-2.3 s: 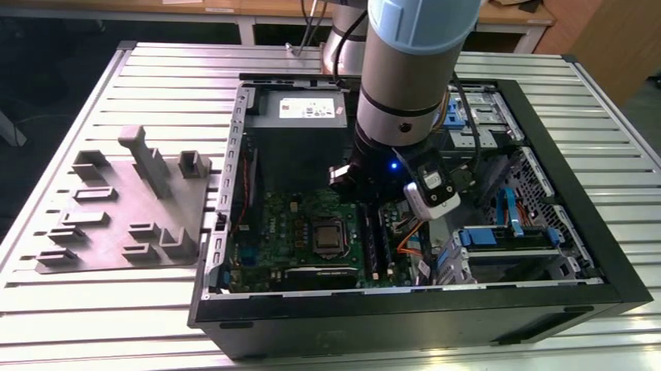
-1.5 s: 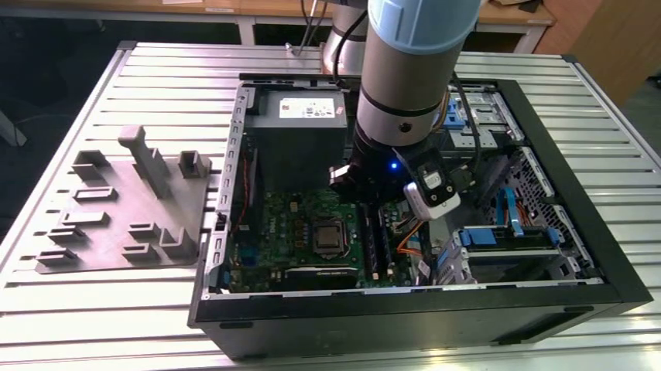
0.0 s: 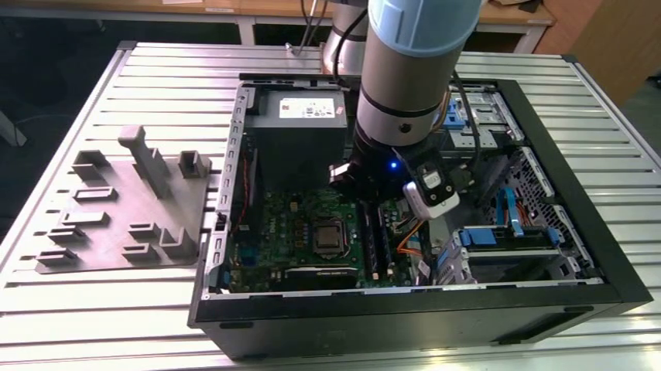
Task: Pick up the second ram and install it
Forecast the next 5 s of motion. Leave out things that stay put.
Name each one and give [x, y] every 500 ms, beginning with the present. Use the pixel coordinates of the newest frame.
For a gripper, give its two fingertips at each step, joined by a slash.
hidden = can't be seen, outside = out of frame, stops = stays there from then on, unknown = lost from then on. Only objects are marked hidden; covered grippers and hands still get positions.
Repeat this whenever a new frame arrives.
gripper: [372, 212]/[372, 212] [372, 210]/[372, 210] [371, 204]/[371, 204] [371, 201]/[371, 201] stops

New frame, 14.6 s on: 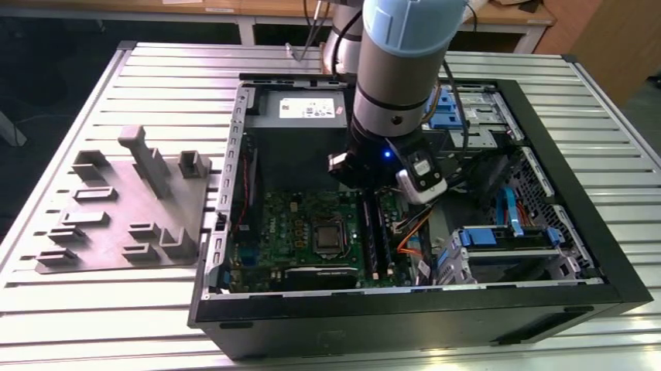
gripper: [369, 200]/[368, 200] [370, 208]/[370, 208] [371, 213]/[370, 213] [371, 219]/[371, 219] [373, 227]/[373, 227] [374, 235]/[374, 235] [374, 238]/[374, 238] [375, 241]/[375, 241] stops

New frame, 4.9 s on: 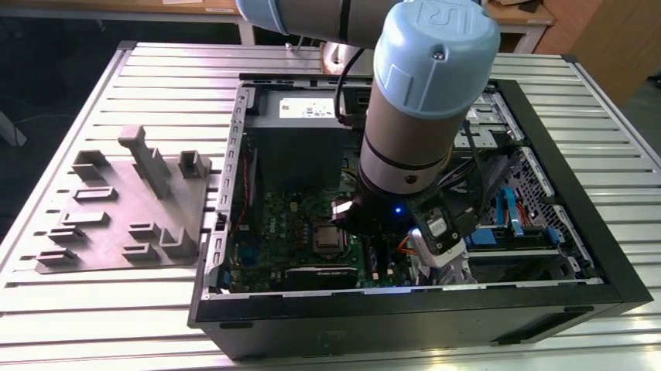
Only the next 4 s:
gripper: [374, 244]/[374, 244] [374, 244]/[374, 244] [374, 244]/[374, 244] [374, 245]/[374, 245] [374, 244]/[374, 244] [376, 238]/[376, 238] [377, 236]/[376, 236] [375, 229]/[375, 229] [375, 223]/[375, 223]

